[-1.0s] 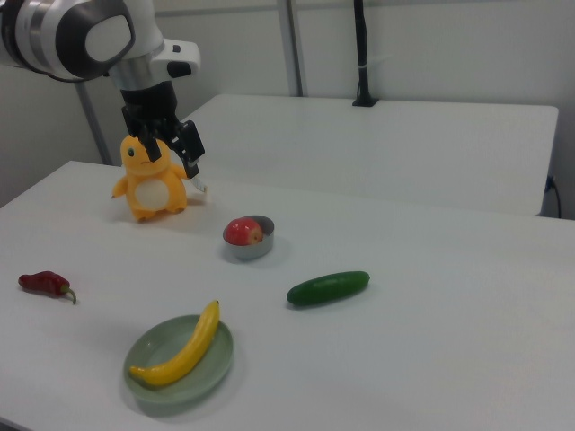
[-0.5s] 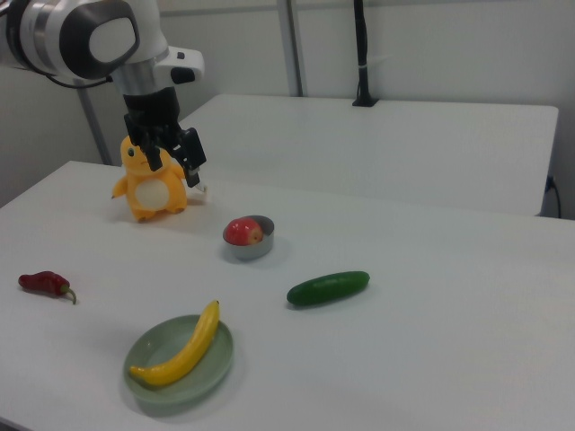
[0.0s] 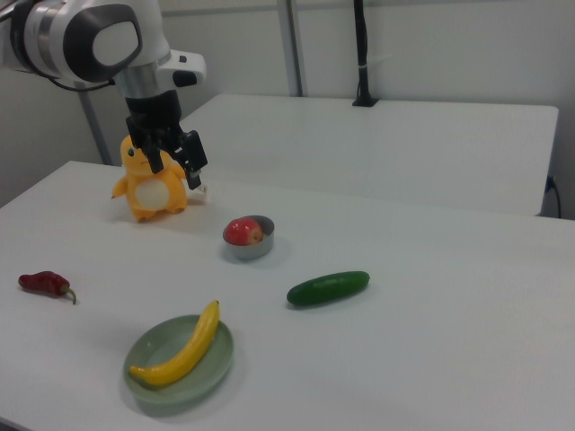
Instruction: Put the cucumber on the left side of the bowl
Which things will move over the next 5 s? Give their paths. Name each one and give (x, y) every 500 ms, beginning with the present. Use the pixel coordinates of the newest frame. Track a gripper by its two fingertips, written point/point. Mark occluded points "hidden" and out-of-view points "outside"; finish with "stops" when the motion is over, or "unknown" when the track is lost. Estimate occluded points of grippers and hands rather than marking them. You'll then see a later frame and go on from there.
green cucumber: (328, 288) (328, 288) (328, 288) (328, 288) (328, 288) (328, 288) (328, 289) (331, 291) (314, 261) (286, 213) (243, 214)
gripper: (196, 187)/(162, 173) (192, 191)/(158, 177) (191, 208)/(158, 194) (265, 235)/(244, 212) (305, 256)/(292, 226) (321, 285)/(308, 256) (327, 305)/(314, 278) (332, 312)/(323, 296) (331, 308)/(323, 294) (292, 233)/(282, 222) (225, 199)/(212, 192)

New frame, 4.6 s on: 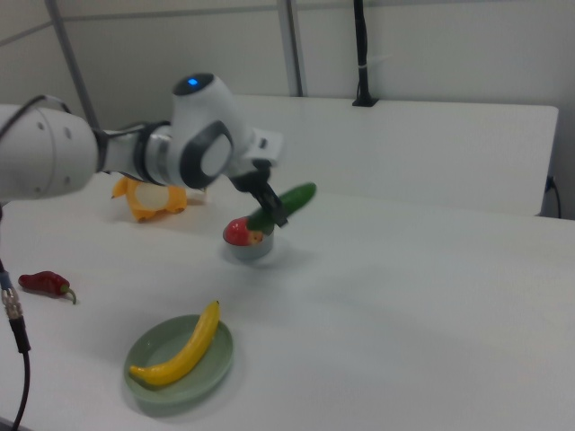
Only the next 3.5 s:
green cucumber: (282, 207) (238, 215) (193, 224) (196, 235) (202, 246) (205, 253) stops
gripper: (285, 225)/(275, 214) (219, 200)/(206, 194) (201, 236)/(186, 233) (205, 253)/(190, 251) (216, 242)/(188, 238) (216, 227)/(186, 224) (193, 206)/(163, 202) (173, 177)/(141, 169)

